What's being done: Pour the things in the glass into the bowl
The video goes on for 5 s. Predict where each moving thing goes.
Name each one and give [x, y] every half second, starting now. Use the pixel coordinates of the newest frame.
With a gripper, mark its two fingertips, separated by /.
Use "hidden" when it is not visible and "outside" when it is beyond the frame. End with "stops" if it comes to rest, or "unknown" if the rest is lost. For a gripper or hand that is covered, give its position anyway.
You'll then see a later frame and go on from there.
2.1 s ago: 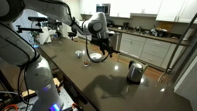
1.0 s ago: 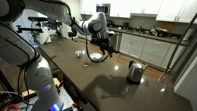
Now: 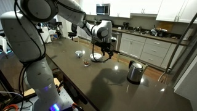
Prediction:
gripper: [110, 59]/[104, 56] [107, 59]/[102, 56] [104, 59]/[98, 56] [99, 60]/[94, 57] [95, 63]/[89, 60] [95, 63]/[90, 60] [94, 63]/[89, 60] [93, 63]/[88, 60] [93, 64]/[88, 61] [91, 64]/[88, 63] [90, 63]/[90, 63]

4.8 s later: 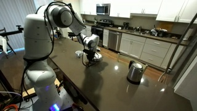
clear drinking glass: [87, 63] [88, 62] [88, 61] [89, 60] [91, 60] [94, 58] [95, 57] [97, 56] [99, 55] [99, 54] [99, 53]
small colorful pieces: [87, 64] [88, 63] [88, 62] [89, 62] [91, 61] [94, 60] [95, 58] [97, 57] [99, 57] [100, 55] [100, 54]
gripper: [90, 64]/[89, 63] [90, 62]/[90, 62] [91, 61]/[90, 61] [91, 61]/[91, 61] [94, 60]/[93, 60] [97, 58]/[97, 58] [98, 56]/[97, 56] [100, 55]/[100, 55] [102, 55]/[101, 55] [102, 53]/[102, 53] [101, 51]/[101, 51]

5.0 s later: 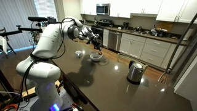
clear drinking glass: [99, 53] [99, 53] [100, 53] [99, 52] [97, 51] [100, 51] [100, 50] [100, 50] [99, 48] [98, 47] [98, 47]
small colorful pieces: [100, 54] [100, 54] [101, 54] [100, 53] [98, 52] [101, 51] [101, 51] [101, 50] [100, 49] [98, 48] [97, 50]
gripper: [101, 51]/[101, 51] [101, 51]/[101, 51] [103, 50]/[102, 51] [99, 50]/[99, 50] [98, 49]/[98, 49] [101, 48]/[101, 49] [101, 48]/[101, 48] [101, 47]/[101, 48] [99, 46]/[99, 46] [97, 45]/[97, 45] [98, 45]/[98, 45]

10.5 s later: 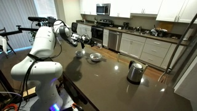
gripper: [97, 44]/[98, 44] [98, 43]/[98, 43] [98, 42]/[98, 42] [98, 41]/[98, 42] [98, 43]/[98, 43] [99, 46]/[99, 46] [98, 48]/[98, 48] [98, 47]/[98, 48] [98, 43]/[98, 43] [98, 41]/[98, 41] [98, 40]/[98, 40]

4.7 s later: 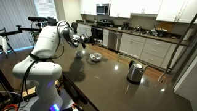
clear drinking glass: [99, 43] [99, 42] [99, 41] [99, 41] [99, 42] [100, 45] [99, 49] [98, 51] [100, 53] [103, 56] [105, 57]
gripper: [98, 41]/[98, 41] [98, 40]/[98, 40] [97, 39]/[98, 39] [97, 39]/[97, 39] [97, 40]/[98, 40] [99, 43]/[99, 44] [99, 47]/[99, 47] [99, 49]/[99, 49] [101, 50]/[101, 51] [105, 54]/[105, 54] [106, 57]/[106, 57]

